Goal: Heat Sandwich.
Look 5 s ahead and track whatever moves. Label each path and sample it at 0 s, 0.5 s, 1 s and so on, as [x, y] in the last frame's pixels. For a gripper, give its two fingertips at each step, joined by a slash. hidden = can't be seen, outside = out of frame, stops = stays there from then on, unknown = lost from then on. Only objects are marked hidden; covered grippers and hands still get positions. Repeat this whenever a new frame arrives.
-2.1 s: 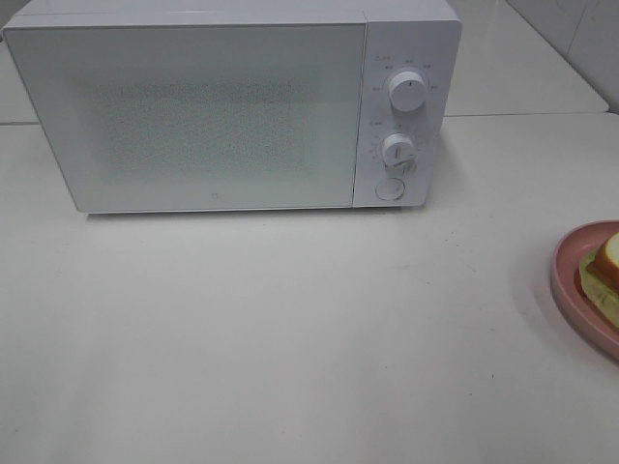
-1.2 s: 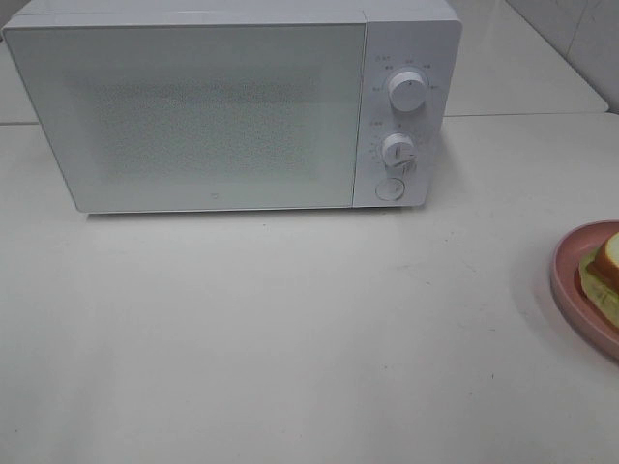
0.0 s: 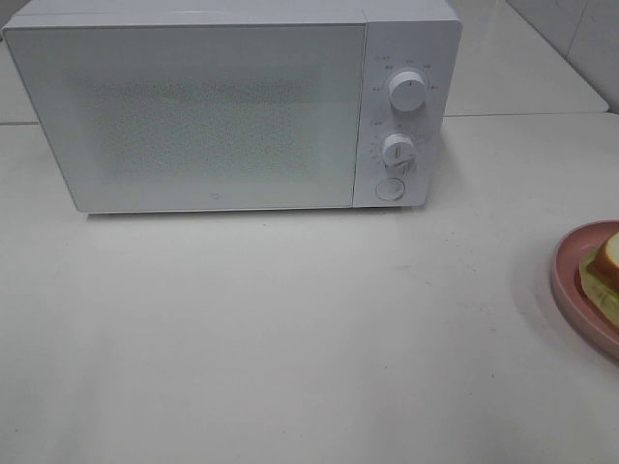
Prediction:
black robot gripper: outside outside outside [585, 182]/[591, 182] [532, 174]/[538, 174] [479, 171]/[484, 171] [444, 172]/[450, 172] [419, 191]/[424, 191] [418, 201]/[424, 201] [419, 205]/[425, 205] [426, 205]/[429, 207]

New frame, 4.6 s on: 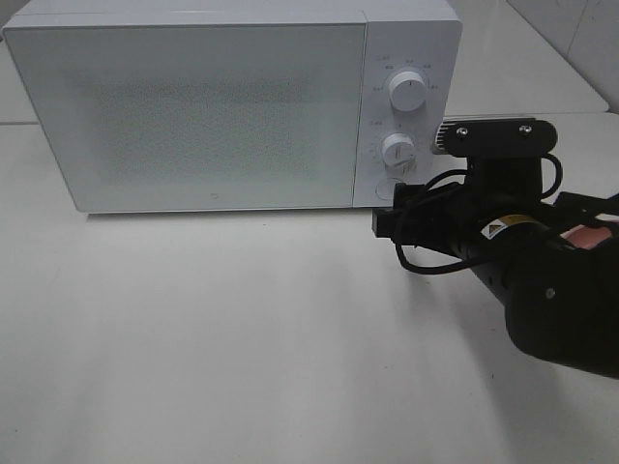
white microwave door: [193, 118] [193, 118] [193, 118] [193, 118] [193, 118] [193, 118] [193, 118] [193, 118] [193, 118] [164, 151] [128, 193]
black robot gripper: [420, 205]/[426, 205] [427, 205]/[430, 207] [429, 204]/[430, 208] [422, 201]/[423, 205] [415, 199]/[416, 203] [403, 192]/[404, 196] [393, 188]/[394, 192] [390, 187]/[391, 190] [389, 185]/[390, 189] stops

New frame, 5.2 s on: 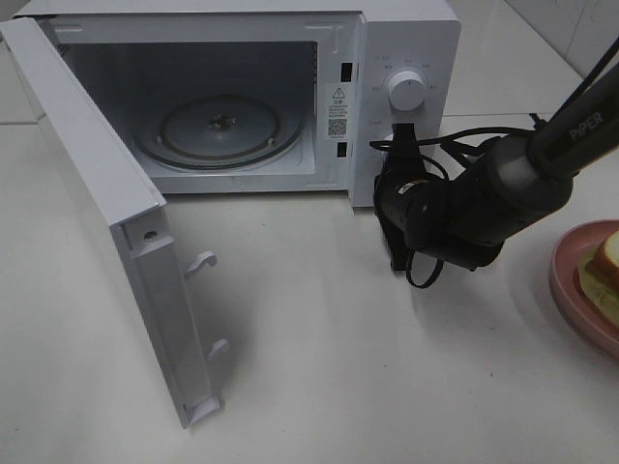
black robot gripper: [385, 184]/[386, 188] [392, 183]/[393, 187] [401, 190]/[402, 194] [404, 205]/[407, 209] [417, 230]/[421, 234] [464, 284]/[475, 283] [493, 280]/[522, 270] [519, 275]/[572, 266] [548, 272]/[605, 255] [549, 289]/[605, 266] [543, 311]/[607, 292]

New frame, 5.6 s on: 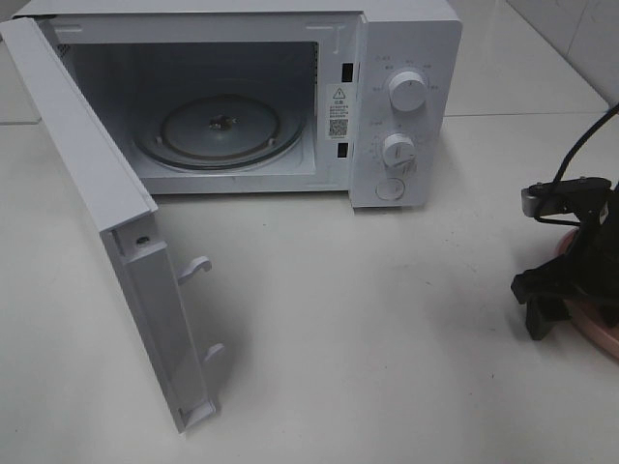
pink plate with sandwich: [605, 288] [606, 288] [615, 290] [617, 289] [617, 286] hidden hidden hidden [584, 215] [560, 226] [513, 220]
black robot gripper: [536, 338]/[609, 324] [554, 335]/[607, 323] [578, 324]/[598, 314] [586, 323]/[599, 314] [594, 313]/[605, 305] [607, 295]/[614, 287] [612, 276]/[615, 271] [603, 271]/[606, 273] [596, 270]/[600, 278] [594, 279]/[596, 287] [575, 271]/[577, 280]

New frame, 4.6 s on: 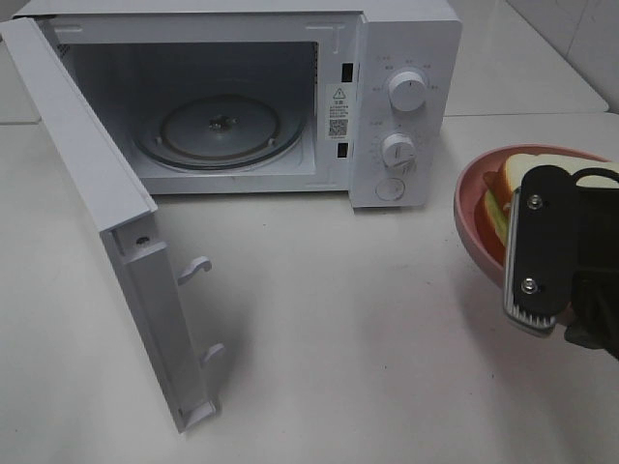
pink plate with sandwich: [555, 228] [502, 218] [457, 233] [432, 241] [407, 248] [378, 251] [364, 236] [362, 215] [331, 205] [297, 194] [253, 175]
black robot gripper: [594, 280]/[596, 289] [571, 269]/[573, 277] [549, 273]/[551, 281] [526, 276]/[528, 285] [502, 279]/[504, 288] [464, 280]/[466, 289] [446, 263]/[448, 272] [442, 237]/[444, 246] [409, 222]/[411, 231] [373, 206]/[375, 215] [323, 184]/[325, 193]

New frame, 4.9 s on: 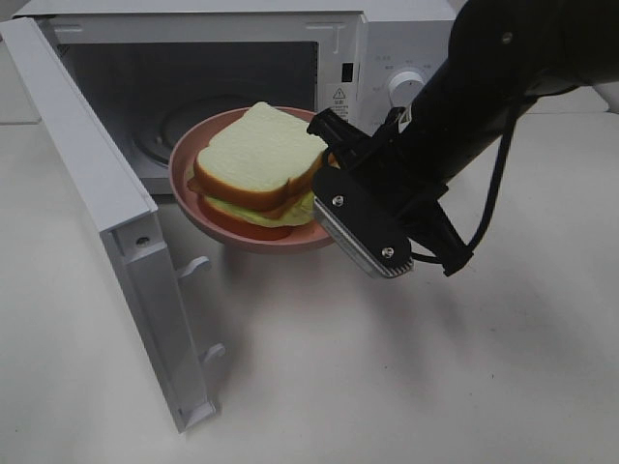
pink plate with sandwich: [260, 178] [226, 165] [219, 157] [209, 141] [206, 134] [208, 132] [210, 130] stops
black robot gripper: [331, 188]/[333, 196] [291, 171]/[293, 180] [277, 164]/[279, 171] [262, 150]/[264, 158] [256, 144]/[258, 152] [255, 142]/[256, 150] [253, 140]/[255, 148] [255, 134]/[257, 150] [258, 128]/[259, 151] [264, 124]/[266, 155] [287, 130]/[289, 166]

